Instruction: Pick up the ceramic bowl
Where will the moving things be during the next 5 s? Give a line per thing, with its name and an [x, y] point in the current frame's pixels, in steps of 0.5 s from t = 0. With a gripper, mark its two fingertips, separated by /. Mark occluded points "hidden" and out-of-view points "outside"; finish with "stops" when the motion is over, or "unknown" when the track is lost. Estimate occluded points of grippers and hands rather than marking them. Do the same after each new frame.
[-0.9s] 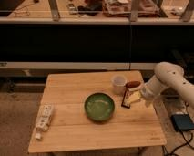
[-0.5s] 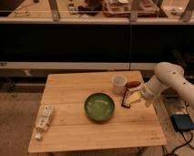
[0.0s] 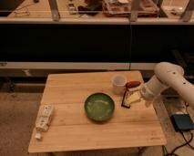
green ceramic bowl: [99, 107] [99, 107] [99, 107] [99, 107] [99, 107] [99, 107] [99, 107] [105, 108] stops
robot's right gripper: [144, 105]/[126, 105] [144, 105]/[126, 105] [144, 105]/[126, 105] [137, 99]/[120, 95] [130, 92]/[114, 90] [122, 98]/[107, 98] [114, 100]/[104, 100] [115, 96]/[105, 97] [118, 93]/[108, 94] [123, 97]/[113, 98] [122, 101]/[112, 103]

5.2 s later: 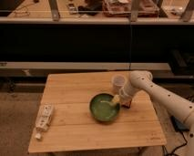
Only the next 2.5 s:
green ceramic bowl: [105, 108] [105, 108] [103, 108] [103, 107] [103, 102] [103, 98]
robot's right gripper: [121, 102]/[111, 104] [119, 103]/[109, 105] [117, 105]/[107, 106] [113, 106]/[109, 106] [111, 104]/[108, 104] [115, 95]/[113, 95]

